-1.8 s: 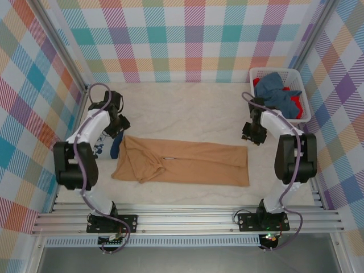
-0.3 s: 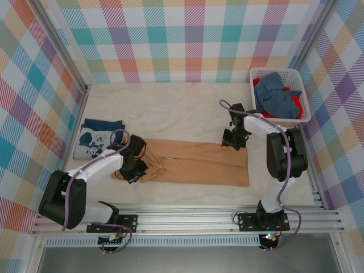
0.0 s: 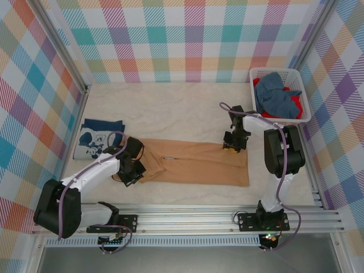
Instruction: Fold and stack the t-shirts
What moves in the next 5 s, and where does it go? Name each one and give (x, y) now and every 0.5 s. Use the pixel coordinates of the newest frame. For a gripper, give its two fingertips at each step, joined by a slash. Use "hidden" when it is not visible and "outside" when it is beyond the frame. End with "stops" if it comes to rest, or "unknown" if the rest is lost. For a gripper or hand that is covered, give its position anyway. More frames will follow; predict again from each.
tan t-shirt: (180, 162) (181, 163) (181, 163) (181, 163) (181, 163) (181, 163) (183, 161) (193, 149) (194, 142) (188, 141) (183, 140)
robot's left gripper: (139, 179)/(139, 179) (136, 185)/(136, 185) (138, 173)/(139, 173) (138, 170)/(138, 170) (129, 177)/(134, 175) (132, 170)/(134, 169) (138, 172)/(140, 171) (151, 129)/(153, 128) (165, 107)/(167, 105) (158, 105)/(162, 101) (155, 135)/(161, 131)
robot's right gripper: (226, 150)/(231, 151) (227, 150)/(232, 151) (228, 150)/(232, 151) (228, 150)/(232, 151) (228, 150)/(232, 151) (232, 148)/(236, 149) (236, 154)/(240, 156) (238, 165)/(242, 168) (213, 175)/(217, 177) (191, 166)/(198, 170) (208, 164)/(215, 169)

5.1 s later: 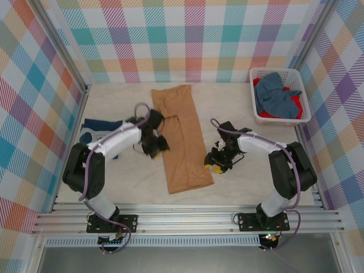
tan t-shirt: (181, 139) (181, 139) (181, 139) (181, 139) (180, 135) (179, 129) (178, 123) (177, 120) stops
robot's left gripper: (159, 155)/(166, 151) (164, 190)/(171, 186) (168, 192)/(172, 189) (169, 191)/(169, 191) (169, 182)/(169, 182) (162, 160)/(162, 160) (160, 143)/(160, 143) (158, 131)/(158, 131) (157, 124)/(157, 124) (153, 120)/(158, 116) (157, 130)/(157, 130)
robot's right gripper: (205, 167)/(212, 171) (209, 179)/(216, 181) (210, 179)/(216, 182) (207, 184)/(210, 185) (206, 177)/(206, 177) (199, 152)/(199, 152) (196, 135)/(196, 135) (195, 121)/(195, 121) (193, 115)/(193, 115) (196, 110)/(201, 114) (195, 123)/(195, 123)

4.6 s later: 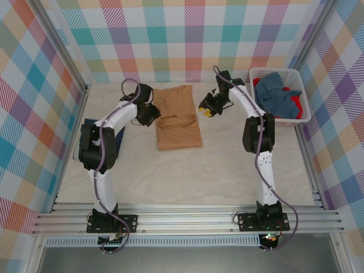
robot's left gripper: (153, 121)/(157, 118) (158, 129)/(158, 129) (158, 120)/(158, 120) (149, 119)/(152, 116) (159, 157)/(163, 152) (160, 152)/(164, 147) (157, 148)/(161, 143) (153, 149)/(158, 145) (155, 150)/(157, 148) (156, 148)/(160, 144) (158, 141)/(158, 141)
robot's right gripper: (199, 111)/(203, 114) (194, 123)/(194, 123) (193, 115)/(193, 115) (196, 112)/(199, 115) (199, 142)/(205, 147) (198, 142)/(203, 147) (196, 144)/(197, 145) stops

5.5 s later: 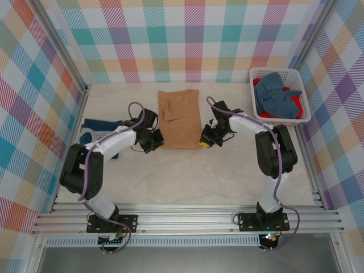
tan t-shirt: (180, 120) (182, 146) (183, 147) (181, 143) (181, 139) (182, 135) stops
robot's left gripper: (161, 146)/(161, 146) (160, 172)/(160, 172) (160, 158)/(160, 158) (156, 137)/(156, 137) (163, 120)/(163, 120) (164, 117)/(165, 116) (156, 119)/(163, 114) (161, 114)/(168, 110) (167, 113)/(171, 111) (168, 116)/(168, 116) (161, 113)/(161, 113)
robot's right gripper: (201, 145)/(201, 145) (208, 171)/(208, 171) (207, 155)/(207, 155) (202, 133)/(202, 133) (204, 128)/(204, 128) (203, 124)/(205, 125) (208, 117)/(214, 122) (205, 120)/(212, 125) (203, 119)/(207, 123) (203, 117)/(203, 117) (201, 114)/(201, 114)

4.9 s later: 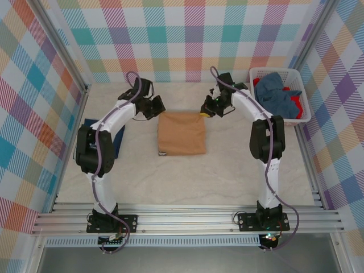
tan t-shirt: (182, 133) (180, 142) (181, 140) stops
robot's left gripper: (163, 110)/(163, 110) (155, 127)/(156, 127) (160, 121)/(160, 121) (160, 121)/(160, 121) (148, 122)/(156, 118) (161, 147)/(165, 143) (156, 145)/(163, 140) (157, 136)/(163, 133) (163, 135)/(165, 134) (157, 130)/(159, 129) (154, 137)/(160, 135)
robot's right gripper: (202, 114)/(202, 114) (200, 125)/(200, 125) (199, 122)/(199, 122) (199, 120)/(199, 120) (201, 119)/(208, 122) (191, 131)/(195, 134) (191, 137)/(195, 139) stops

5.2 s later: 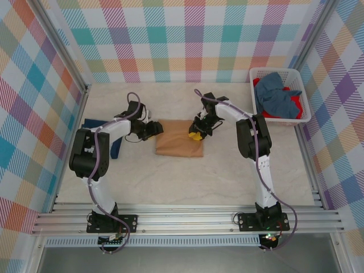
tan t-shirt: (179, 138) (179, 138) (179, 138) (181, 138) (173, 139) (152, 145) (130, 138) (116, 135) (109, 129) (106, 130) (105, 133)
robot's left gripper: (154, 136)/(162, 132) (155, 139)/(162, 136) (159, 138)/(166, 135) (166, 136)/(166, 136) (157, 134)/(157, 133) (138, 134)/(139, 134) (122, 126)/(122, 126) (108, 122)/(109, 122) (99, 115)/(99, 115) (90, 115)/(91, 115) (83, 122)/(83, 122)
robot's right gripper: (191, 136)/(194, 138) (191, 136)/(194, 139) (191, 136)/(194, 139) (190, 137)/(194, 139) (190, 130)/(196, 134) (192, 131)/(199, 135) (192, 131)/(198, 135) (193, 135)/(199, 139) (193, 137)/(200, 141) (194, 139)/(201, 143) (195, 136)/(201, 140)

